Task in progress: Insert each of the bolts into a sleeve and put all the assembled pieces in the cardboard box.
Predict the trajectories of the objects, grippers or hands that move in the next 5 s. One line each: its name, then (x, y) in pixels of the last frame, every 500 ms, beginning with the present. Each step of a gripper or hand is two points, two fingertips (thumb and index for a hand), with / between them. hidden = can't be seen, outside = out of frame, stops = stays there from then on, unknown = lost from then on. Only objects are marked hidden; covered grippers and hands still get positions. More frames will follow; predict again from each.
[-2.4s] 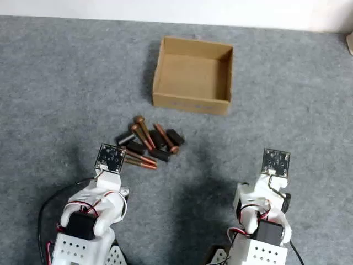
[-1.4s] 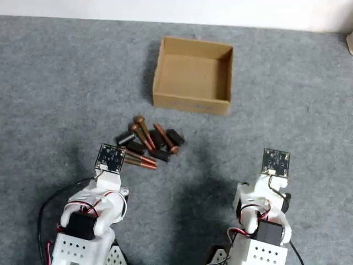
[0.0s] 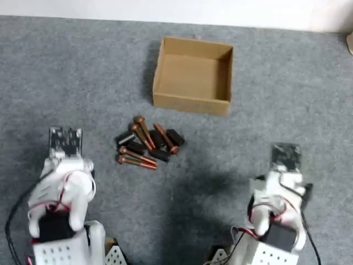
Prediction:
copper bolt: (166, 139) (166, 139) (166, 139) (166, 139) (166, 139) (166, 139) (168, 137) (172, 136) (176, 135) hidden (174, 135)
left gripper: (76, 174)/(81, 174) (88, 142)/(98, 142) (92, 138)/(104, 138) stops
right gripper: (266, 188)/(274, 189) (203, 160)/(215, 156) (173, 146)/(186, 140) (169, 142)/(182, 136) (173, 140)/(186, 135) (170, 140)/(184, 134) (170, 140)/(184, 135) (175, 140)/(189, 135) (180, 139)/(194, 135) (172, 141)/(185, 136) (176, 137)/(190, 136)

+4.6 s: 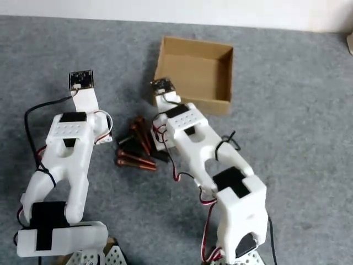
copper bolt: hidden (174, 135) (175, 135) (184, 135) (190, 134) (192, 135) (194, 135) stops
black sleeve: hidden hidden hidden hidden hidden hidden hidden (237, 159) (242, 158) (245, 156) (246, 156)
left gripper: (90, 139)/(102, 139) (90, 139)/(102, 139) (90, 138)/(102, 138) (90, 138)/(102, 138) (90, 138)/(102, 138) (90, 138)/(102, 138) (90, 138)/(102, 138) (90, 138)/(102, 138) (99, 137)/(111, 136) (125, 135)/(137, 131) (136, 132)/(147, 128)
right gripper: (169, 142)/(183, 136) (177, 136)/(191, 136) (179, 135)/(194, 137) (192, 134)/(206, 138) (203, 137)/(217, 141) (213, 145)/(226, 147) (223, 153)/(235, 152) (230, 158)/(243, 156) (235, 158)/(248, 156) (239, 156)/(252, 155) (239, 155)/(253, 155)

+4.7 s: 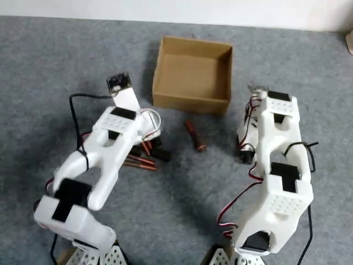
copper bolt: (145, 132) (145, 132) (146, 132) (143, 125) (140, 115) (120, 76) (138, 86) (164, 107) (174, 122) (176, 127) (182, 130)
black sleeve: (247, 156) (246, 156) (245, 156) (250, 145) (255, 132) (225, 106) (199, 128) (180, 154) (180, 155) (181, 155) (185, 154)
left gripper: (135, 134)/(148, 129) (137, 131)/(147, 127) (138, 127)/(146, 124) (137, 118)/(145, 116) (136, 107)/(143, 105) (113, 65)/(125, 63) (129, 75)/(142, 71) (154, 95)/(166, 89) (165, 106)/(177, 102) (168, 111)/(180, 109) (176, 116)/(188, 115)
right gripper: (240, 155)/(253, 155) (239, 155)/(252, 155) (238, 155)/(252, 155) (243, 144)/(256, 144) (249, 130)/(262, 130) (217, 108)/(231, 102) (190, 131)/(204, 122) (171, 155)/(184, 146) (170, 157)/(184, 146) (173, 157)/(187, 146) (177, 156)/(190, 145)

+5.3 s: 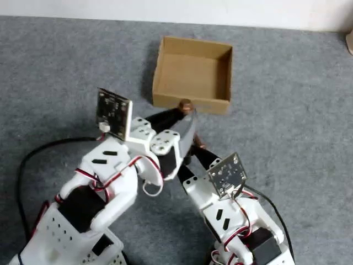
copper bolt: (186, 125) (186, 134) (185, 144) (188, 152) (199, 150) (198, 147) (197, 145) hidden hidden (217, 90) (217, 90)
black sleeve: (186, 155) (186, 155) (185, 156) (188, 156) (198, 153) (198, 150) (197, 147) hidden hidden (217, 94) (217, 94)
left gripper: (182, 111)/(195, 111) (181, 123)/(194, 124) (180, 134)/(193, 137) (174, 142)/(195, 152) (156, 130)/(183, 147) (137, 117)/(144, 116) (120, 110)/(125, 109) (114, 108)/(119, 108) (114, 108)/(119, 108) (116, 109)/(121, 109) (144, 122)/(154, 117)
right gripper: (178, 157)/(191, 146) (178, 157)/(192, 147) (178, 156)/(193, 148) (181, 154)/(197, 148) (190, 147)/(206, 143) (190, 144)/(206, 140) (200, 126)/(214, 122) (225, 83)/(237, 81) (217, 88)/(229, 86) (214, 87)/(232, 83) (222, 73)/(250, 70)
human hand: outside outside outside outside outside outside outside (245, 254)/(287, 234) (254, 264)/(275, 257) outside outside

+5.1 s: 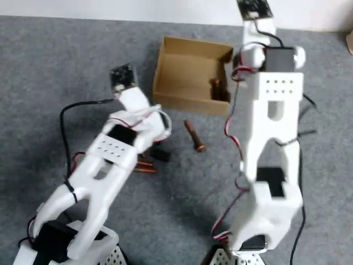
copper bolt: (195, 136) (195, 136) (195, 136) (195, 136) (186, 134) (170, 132) (154, 129) (94, 123) (81, 123) (80, 128) (82, 134)
black sleeve: (160, 155) hidden hidden hidden hidden hidden (153, 158) stops
left gripper: (149, 124)/(160, 118) (178, 138)/(192, 130) (184, 141)/(199, 131) (184, 139)/(199, 130) (177, 137)/(189, 129) (164, 135)/(174, 129) (151, 132)/(159, 129) (91, 128)/(99, 125) (74, 123)/(77, 129) (71, 126)/(73, 134) (59, 115)/(67, 128)
right gripper: (224, 70)/(254, 67) (237, 121)/(264, 115) (234, 140)/(260, 132) (233, 149)/(260, 141) (233, 154)/(260, 146) (233, 155)/(260, 147) (233, 155)/(260, 147) (242, 154)/(267, 150) (244, 154)/(269, 150) (240, 163)/(265, 156) (240, 163)/(265, 156)

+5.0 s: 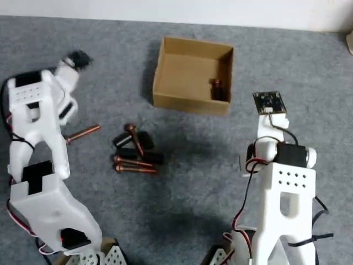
copper bolt: (82, 134) (82, 134) (81, 132) (80, 131) (79, 130) (78, 129) (76, 127) stops
left gripper: (59, 115)/(67, 128) (81, 135)/(94, 116) (81, 134)/(92, 116) (81, 134)/(89, 116) (82, 135)/(87, 117) (79, 140)/(83, 120) (76, 138)/(78, 119) stops
right gripper: (240, 163)/(265, 156) (240, 163)/(265, 156) (234, 165)/(258, 157) (228, 166)/(251, 157) (223, 167)/(244, 158) (222, 169)/(243, 160) (222, 169)/(243, 160) (203, 170)/(222, 160) (163, 168)/(177, 156) (146, 162)/(158, 151) (146, 163)/(158, 151)

